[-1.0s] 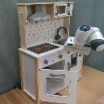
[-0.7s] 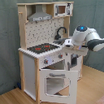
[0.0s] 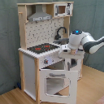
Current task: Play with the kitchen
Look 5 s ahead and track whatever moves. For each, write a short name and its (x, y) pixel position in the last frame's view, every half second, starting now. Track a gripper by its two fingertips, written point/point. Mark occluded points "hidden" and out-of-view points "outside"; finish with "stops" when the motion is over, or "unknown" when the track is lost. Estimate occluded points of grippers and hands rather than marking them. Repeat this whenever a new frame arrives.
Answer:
white toy oven door with window: (58, 87) (58, 87) (58, 87) (58, 87) (58, 87) (58, 87) (58, 87) (58, 88) (58, 89) (58, 90) (58, 90)
gripper: (64, 61)/(74, 62) (64, 65)/(73, 65) (69, 66)/(69, 66) (70, 68)/(70, 68) (69, 72)/(69, 72) (69, 75)/(69, 75) (69, 78)/(69, 78) (70, 79)/(70, 79) (71, 80)/(71, 80) (71, 81)/(71, 81) (71, 81)/(71, 81)

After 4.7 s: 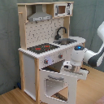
gripper: (71, 81)/(71, 81) (71, 81)/(71, 81) (66, 79)/(76, 83) (67, 78)/(76, 82) (67, 75)/(77, 79) (68, 70)/(77, 75) (69, 66)/(78, 70) (70, 61)/(79, 65) (71, 56)/(80, 60) (71, 53)/(80, 57) (69, 51)/(78, 55)

